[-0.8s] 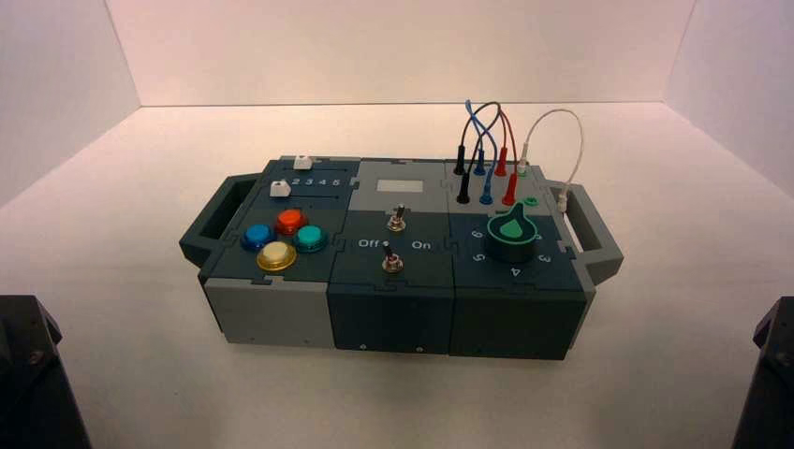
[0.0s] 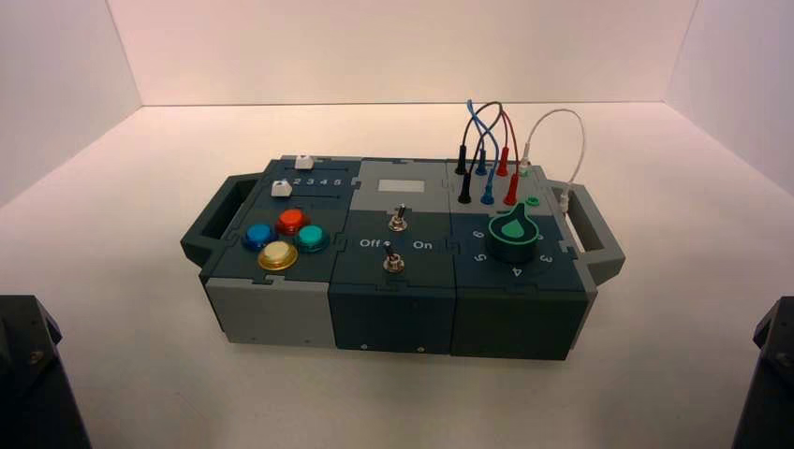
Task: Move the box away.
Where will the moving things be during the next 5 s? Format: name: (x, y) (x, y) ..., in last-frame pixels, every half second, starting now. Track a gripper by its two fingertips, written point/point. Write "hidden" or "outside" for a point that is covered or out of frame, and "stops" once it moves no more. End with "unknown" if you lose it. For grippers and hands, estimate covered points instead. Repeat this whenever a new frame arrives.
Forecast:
control box with buttons and wires: (401, 251) (401, 251) (401, 251) (401, 251) (401, 251) (401, 250) (401, 249) (401, 248) (401, 217) (401, 189) (399, 171)
robot's left gripper: outside (224, 37)/(224, 37) (271, 189)/(272, 189) (288, 259)/(288, 260) (279, 303)/(280, 303) (293, 308)/(294, 308) (295, 304)/(295, 304) (290, 311)/(291, 312) (276, 280)/(276, 280) (302, 224)/(303, 225) (301, 202)/(302, 202)
robot's right gripper: outside (545, 64)/(546, 64) (453, 192)/(454, 192) (499, 277)/(500, 277) (526, 314)/(527, 314) (506, 295)/(507, 295) (514, 348)/(515, 348) (509, 343)/(510, 343) (519, 302)/(519, 302) (515, 250)/(515, 250) (510, 226)/(510, 226)

